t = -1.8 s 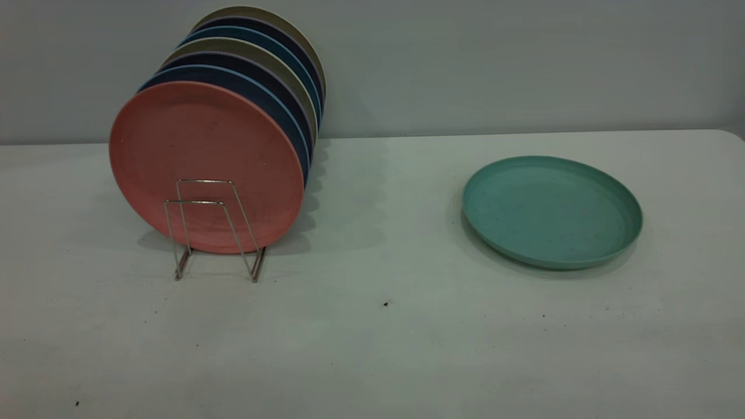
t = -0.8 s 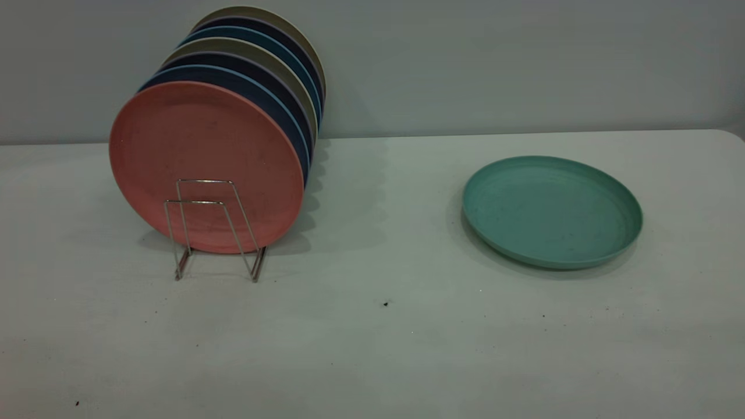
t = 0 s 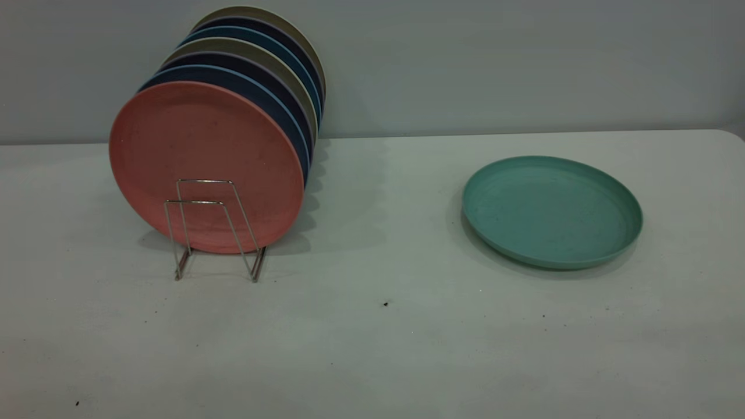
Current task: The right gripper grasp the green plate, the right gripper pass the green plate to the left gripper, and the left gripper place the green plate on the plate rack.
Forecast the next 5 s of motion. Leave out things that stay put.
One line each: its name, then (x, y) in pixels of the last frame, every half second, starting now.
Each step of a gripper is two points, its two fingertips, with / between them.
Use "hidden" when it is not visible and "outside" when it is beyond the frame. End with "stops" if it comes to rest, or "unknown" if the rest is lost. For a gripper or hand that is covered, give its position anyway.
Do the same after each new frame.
green plate: (552, 212) (552, 212) (552, 212) (552, 212) (552, 212) (552, 212) (537, 211) (517, 201) (498, 186) (477, 180) (462, 187)
robot's left gripper: outside outside outside (169, 71)/(211, 64) (361, 171)/(404, 162) (376, 152)/(418, 141) (375, 152)/(417, 141) (376, 154)/(418, 143) (373, 172)/(415, 161) (381, 203)/(419, 188) (378, 197)/(385, 195)
robot's right gripper: outside outside outside (641, 159)/(683, 172) (631, 173)/(665, 188) (630, 198)/(656, 214) (607, 220)/(624, 232) (586, 209)/(587, 210) (566, 175)/(567, 176) (536, 170)/(536, 171) (528, 172)/(528, 173)

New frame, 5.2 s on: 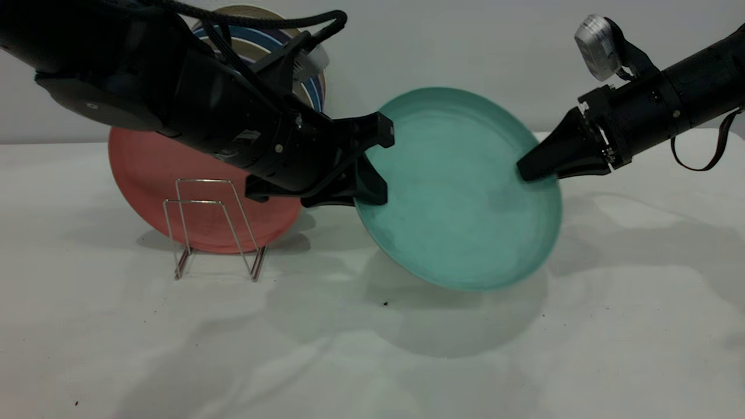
green plate: (458, 189) (355, 148) (252, 107) (150, 66) (125, 84) (142, 93) (159, 111) (167, 133) (175, 156) (183, 170) (189, 180)
robot's left gripper: (378, 197)/(384, 195) (379, 192)/(384, 191) outside outside outside (98, 3)/(98, 10) outside/(113, 4) (123, 31)/(123, 37) (136, 59)/(136, 68) (136, 44)/(143, 81) outside/(134, 25)
robot's right gripper: (524, 169)/(527, 173) (548, 52)/(564, 73) outside outside outside outside outside outside outside outside outside

